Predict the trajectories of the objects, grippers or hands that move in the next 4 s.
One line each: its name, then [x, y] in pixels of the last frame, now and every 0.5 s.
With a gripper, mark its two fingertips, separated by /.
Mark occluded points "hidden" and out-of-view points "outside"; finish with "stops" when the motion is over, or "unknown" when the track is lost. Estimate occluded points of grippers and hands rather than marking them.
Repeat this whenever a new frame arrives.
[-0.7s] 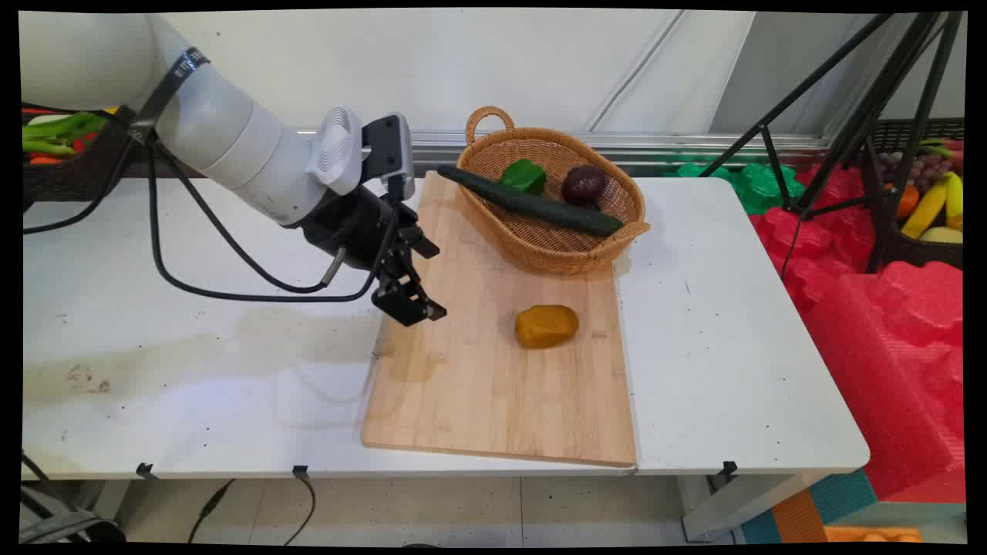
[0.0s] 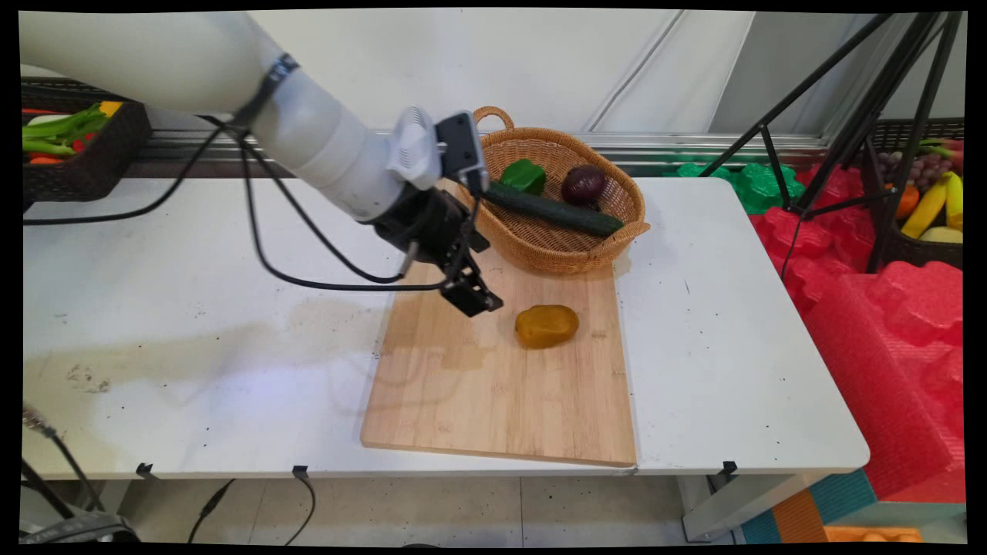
yellow-brown potato: [546, 325] [546, 325] [547, 325] [549, 316] [556, 271] [563, 226] [568, 196] [568, 210] [568, 224]
black robot gripper: [500, 305]/[487, 245] [519, 320]/[508, 267] [538, 334]/[529, 289] [555, 336]/[547, 298] [562, 290]/[553, 254] [569, 244]/[560, 210] [574, 213]/[565, 181] [577, 224]/[566, 193] [579, 236]/[567, 206]

